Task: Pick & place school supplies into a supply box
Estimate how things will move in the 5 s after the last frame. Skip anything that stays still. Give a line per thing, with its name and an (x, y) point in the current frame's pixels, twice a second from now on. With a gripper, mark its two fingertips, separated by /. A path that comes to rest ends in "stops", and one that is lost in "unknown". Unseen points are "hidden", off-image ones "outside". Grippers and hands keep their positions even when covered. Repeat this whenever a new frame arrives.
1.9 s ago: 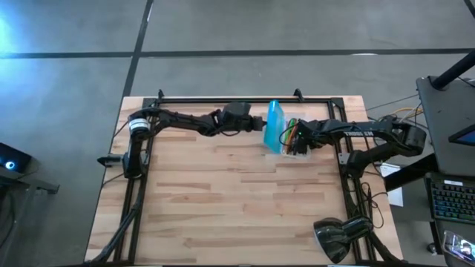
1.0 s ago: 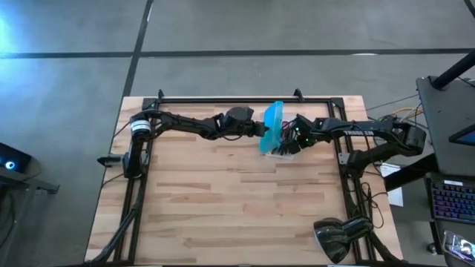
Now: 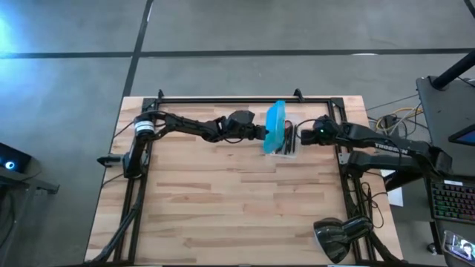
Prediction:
robot's left gripper: (269, 131)/(269, 131) (285, 131)/(285, 131) (283, 141)/(283, 141) (282, 142)/(282, 142) (282, 142)/(282, 142) (274, 131)/(274, 131) (248, 135)/(248, 135) (230, 139)/(230, 139) (219, 145)/(219, 145) (220, 151)/(220, 151) (221, 153)/(221, 153)
robot's right gripper: (309, 137)/(309, 137) (311, 136)/(311, 136) (302, 139)/(302, 139) (296, 140)/(296, 140) (296, 140)/(296, 140) (307, 132)/(307, 132) (298, 134)/(298, 134) (310, 141)/(310, 141) (309, 148)/(309, 148) (299, 155)/(299, 155) (301, 154)/(301, 154)

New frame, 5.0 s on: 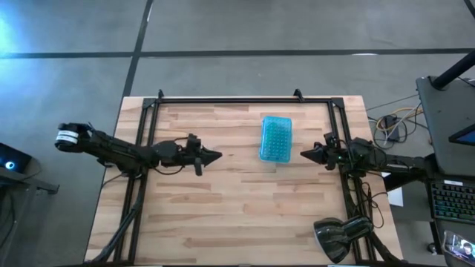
robot's left gripper: (221, 153)/(221, 153) (199, 155)/(199, 155) (192, 156)/(192, 156) (186, 151)/(186, 151) (184, 151)/(184, 151) (186, 155)/(186, 155) stops
robot's right gripper: (301, 154)/(301, 154) (301, 154)/(301, 154) (301, 154)/(301, 154) (301, 154)/(301, 154) (301, 154)/(301, 154) (301, 154)/(301, 154) (300, 154)/(300, 154) (300, 155)/(300, 155) (302, 165)/(302, 165) (302, 166)/(302, 166) (300, 161)/(300, 161)

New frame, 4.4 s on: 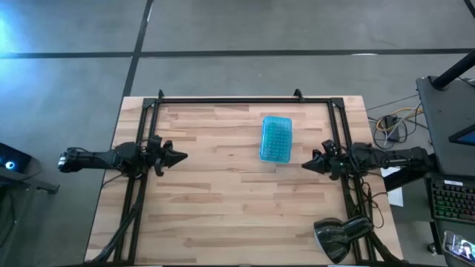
robot's left gripper: (187, 156)/(187, 156) (187, 156)/(187, 156) (187, 156)/(187, 156) (187, 156)/(187, 156) (187, 150)/(187, 150) stops

